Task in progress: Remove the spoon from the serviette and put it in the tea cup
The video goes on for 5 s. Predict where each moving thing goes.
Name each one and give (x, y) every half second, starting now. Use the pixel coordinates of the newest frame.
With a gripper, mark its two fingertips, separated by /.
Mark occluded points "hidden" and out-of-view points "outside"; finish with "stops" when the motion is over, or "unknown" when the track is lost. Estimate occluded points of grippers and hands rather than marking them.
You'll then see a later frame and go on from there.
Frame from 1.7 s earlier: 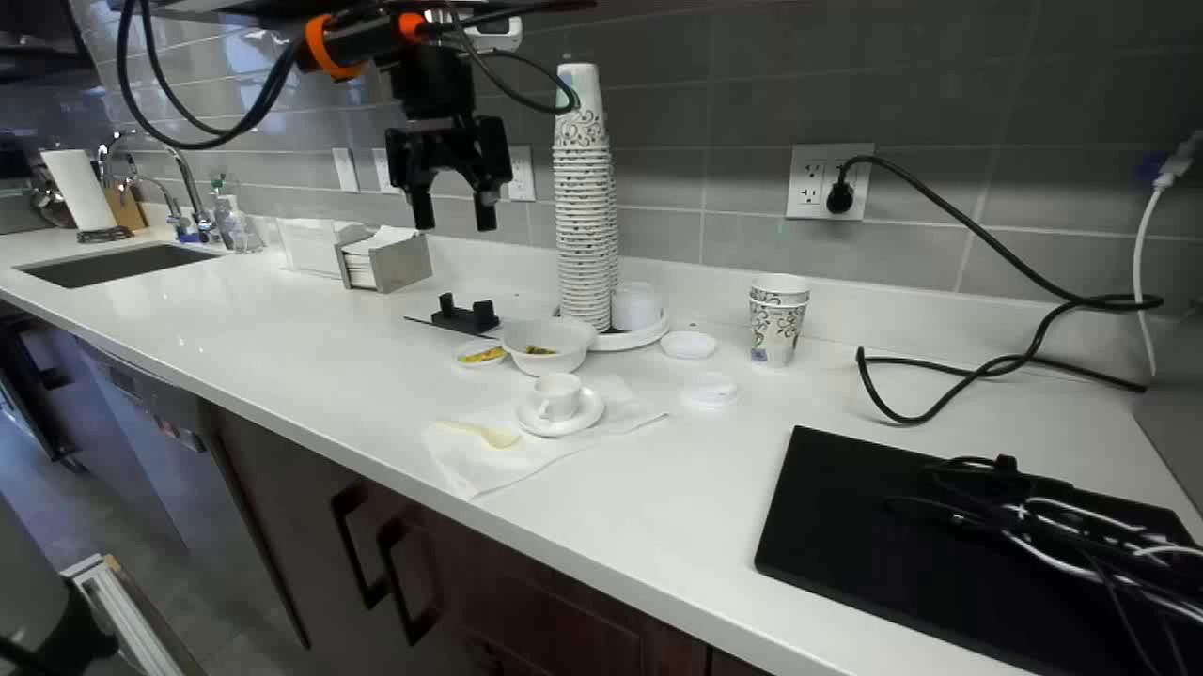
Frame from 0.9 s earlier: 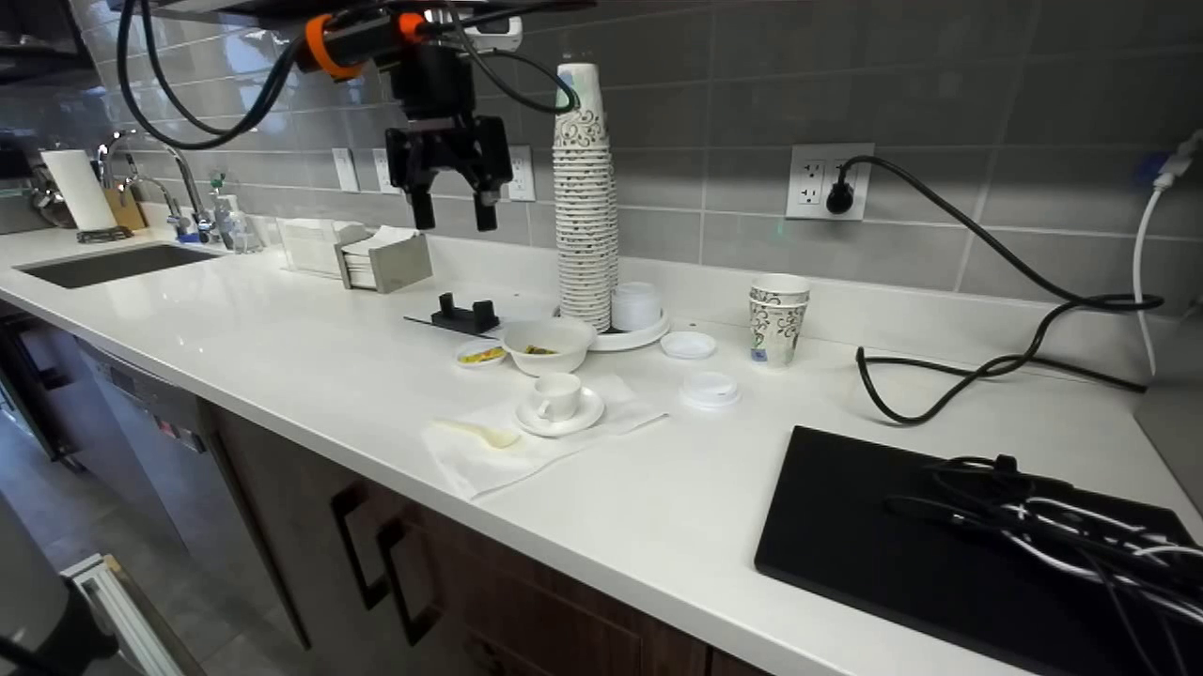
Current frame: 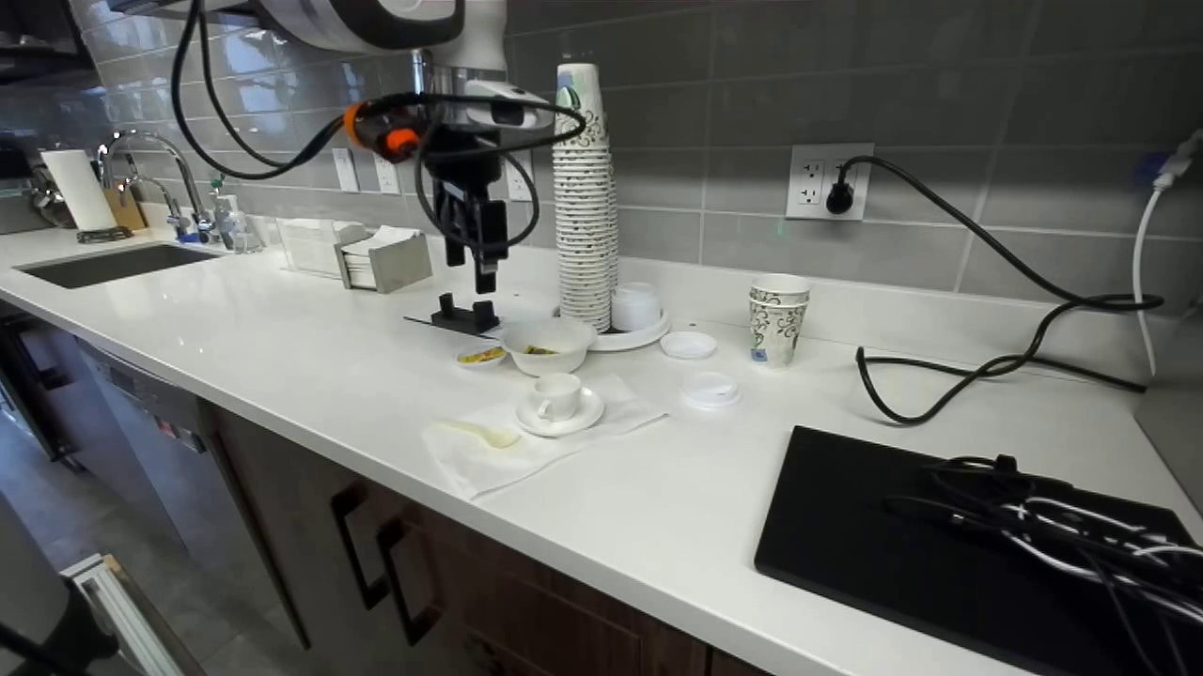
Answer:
gripper: (487, 290)/(459, 266) (463, 351)/(464, 317) (446, 381)/(466, 340) (442, 385)/(465, 345) (447, 419)/(476, 378) (467, 431)/(496, 387) (452, 440)/(485, 401) (455, 442)/(484, 409) (469, 438)/(481, 424) (472, 430)/(477, 424) (464, 420)/(468, 415)

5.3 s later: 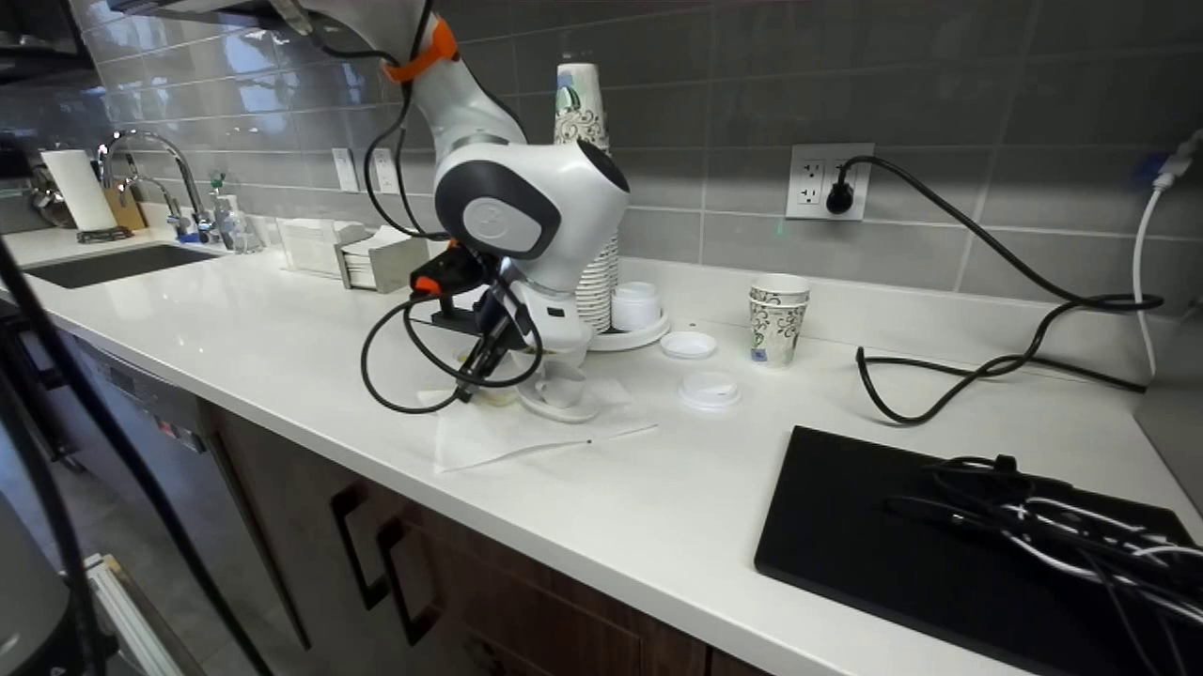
pale yellow plastic spoon: (476, 394) (472, 391) (470, 406) (468, 421) (468, 421) (468, 420) (466, 416) (463, 413) (464, 383) (468, 340) (487, 335)
gripper: (463, 399)/(467, 394) (462, 395)/(467, 389) (459, 405)/(465, 399) (454, 423)/(466, 411) (456, 422)/(466, 412) (463, 425)/(472, 416) (466, 425)/(472, 419) (461, 418)/(467, 412) (460, 388)/(466, 382) (465, 345)/(470, 337) (479, 338)/(485, 329)

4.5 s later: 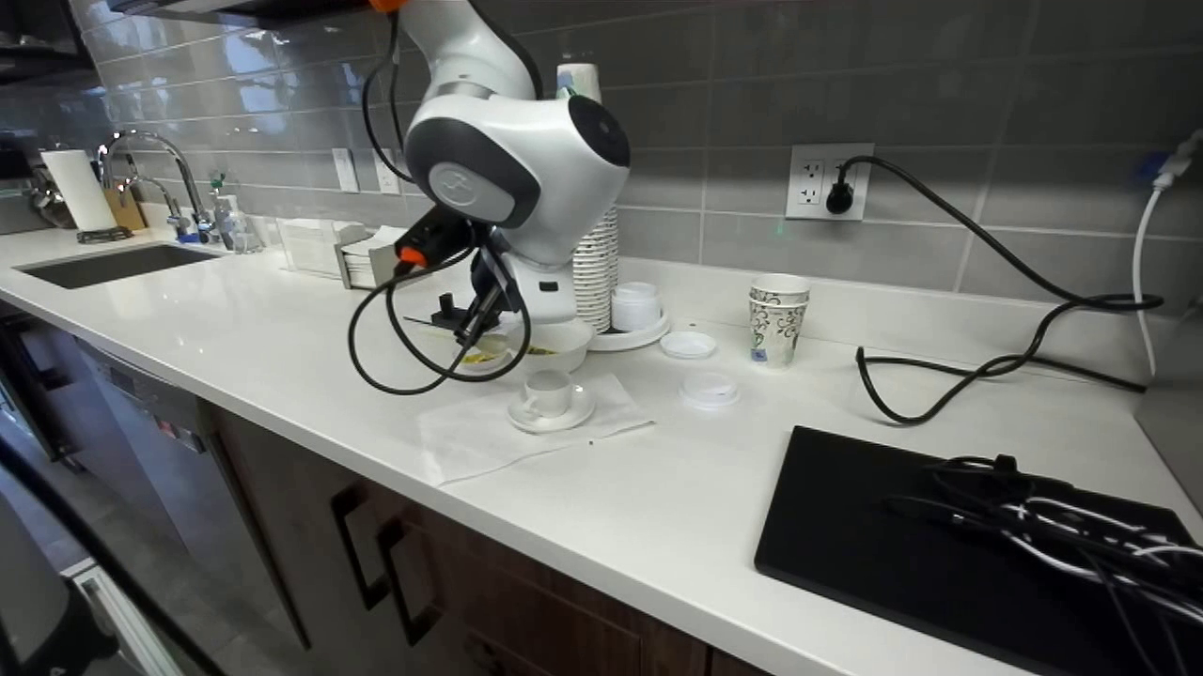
pale yellow plastic spoon: (466, 340) (486, 335) (506, 331) (524, 328) (515, 340) (515, 344) (515, 347) (515, 351) (517, 356) (518, 359) (522, 366)
gripper: (464, 347)/(470, 339) (477, 338)/(483, 329) (487, 334)/(493, 324) (510, 333)/(518, 324) (524, 356)/(531, 347) (523, 357)/(530, 349) (525, 361)/(531, 354) (523, 367)/(530, 360) (521, 372)/(527, 365) (513, 379)/(534, 358) (505, 373)/(536, 341)

